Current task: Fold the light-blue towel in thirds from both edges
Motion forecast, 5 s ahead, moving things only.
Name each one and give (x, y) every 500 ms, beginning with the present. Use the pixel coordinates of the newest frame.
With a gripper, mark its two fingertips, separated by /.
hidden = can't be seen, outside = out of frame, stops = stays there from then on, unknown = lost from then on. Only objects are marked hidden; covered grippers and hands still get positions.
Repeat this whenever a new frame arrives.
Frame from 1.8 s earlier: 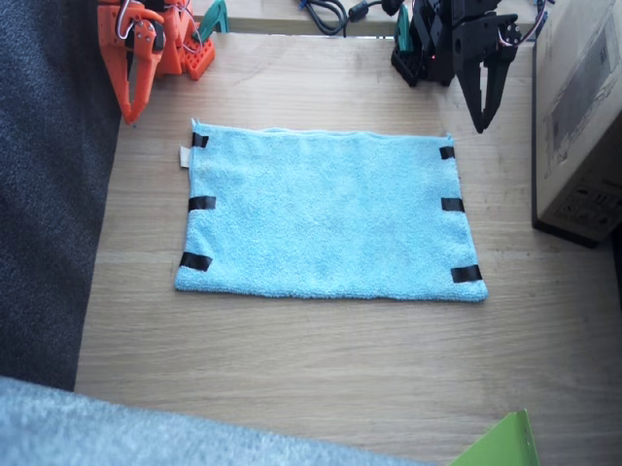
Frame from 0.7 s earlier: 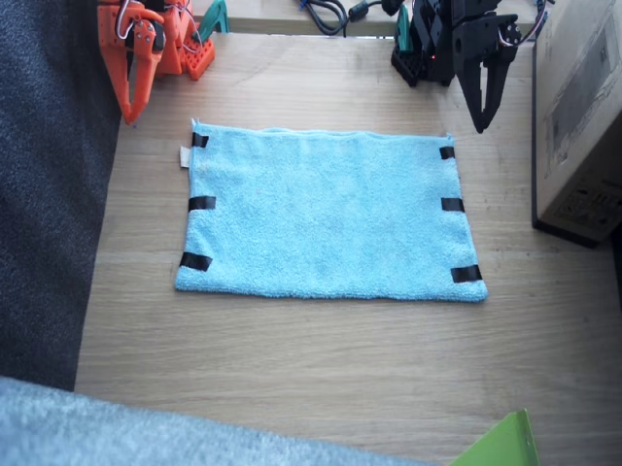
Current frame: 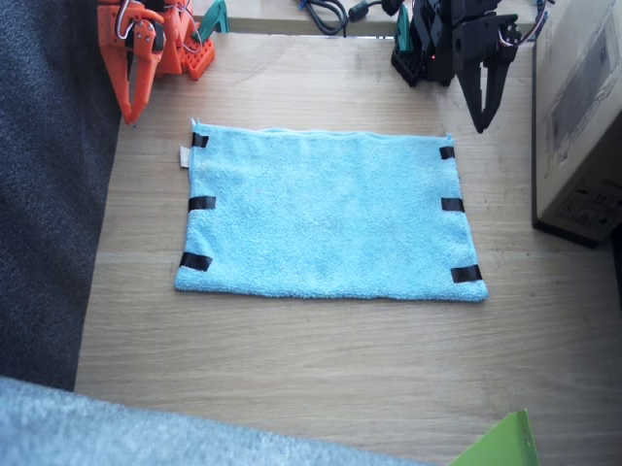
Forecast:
left gripper: (127, 123)/(131, 122) (111, 99)/(115, 97) (174, 150)/(200, 140) (175, 159)/(203, 147) (179, 170)/(206, 157) (183, 179)/(209, 165) stops
right gripper: (479, 133)/(483, 131) (495, 124)/(499, 123) (492, 140)/(512, 138) (486, 144)/(508, 142) (482, 145)/(505, 143) (482, 144)/(506, 143) (463, 153)/(491, 154) (450, 166)/(478, 169) (442, 174)/(468, 178) (441, 175)/(465, 179) (443, 175)/(463, 178)

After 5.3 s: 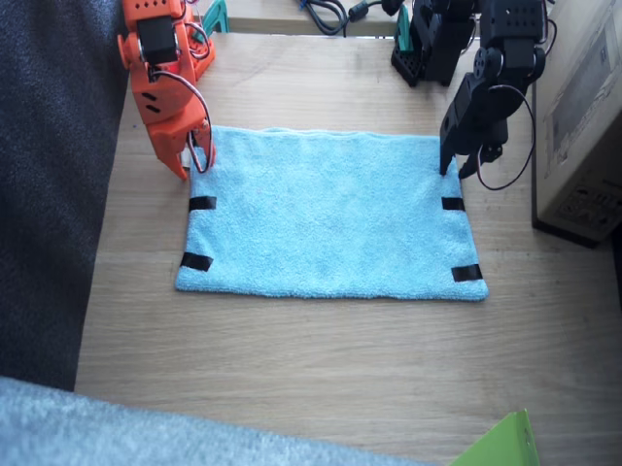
light-blue towel: (328, 215) (328, 215) (328, 214) (330, 214) (337, 214) (346, 215) (361, 215) (365, 213) (365, 212) (358, 212) (349, 212)
left gripper: (187, 180)/(213, 166) (195, 175)/(209, 168) (196, 169)/(204, 164) (205, 159)/(212, 154) (234, 153)/(240, 148) (264, 150)/(269, 145) (301, 159)/(305, 153) (323, 153)/(337, 117) (221, 193)/(259, 164) (186, 196)/(218, 176) (167, 190)/(186, 178)
right gripper: (443, 175)/(460, 178) (443, 175)/(455, 176) (442, 175)/(452, 174) (441, 175)/(452, 174) (441, 175)/(452, 174) (441, 175)/(452, 174) (441, 175)/(452, 174) (441, 175)/(452, 174) (437, 172)/(448, 170) (420, 163)/(429, 163) (398, 153)/(407, 156)

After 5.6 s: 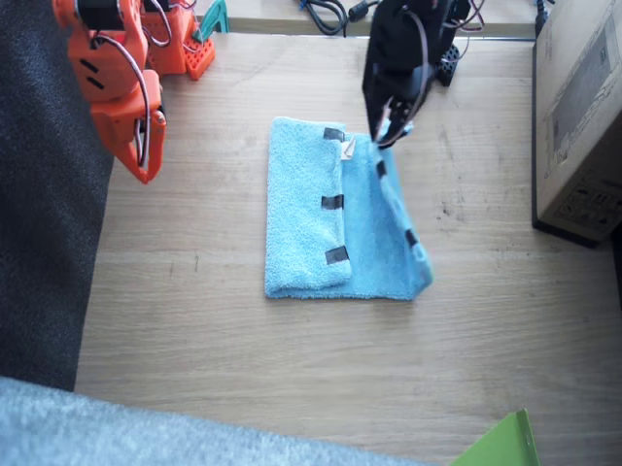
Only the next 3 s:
left gripper: (145, 183)/(149, 181) (146, 173)/(150, 171) (144, 162)/(148, 160) (140, 156)/(144, 155) (131, 153)/(135, 151) (123, 144)/(127, 142) (123, 135)/(127, 133)
right gripper: (373, 142)/(380, 148) (345, 139)/(355, 150) (334, 138)/(352, 161) (418, 127)/(446, 141) (504, 123)/(521, 121) (482, 130)/(486, 128) (477, 134)/(481, 132)

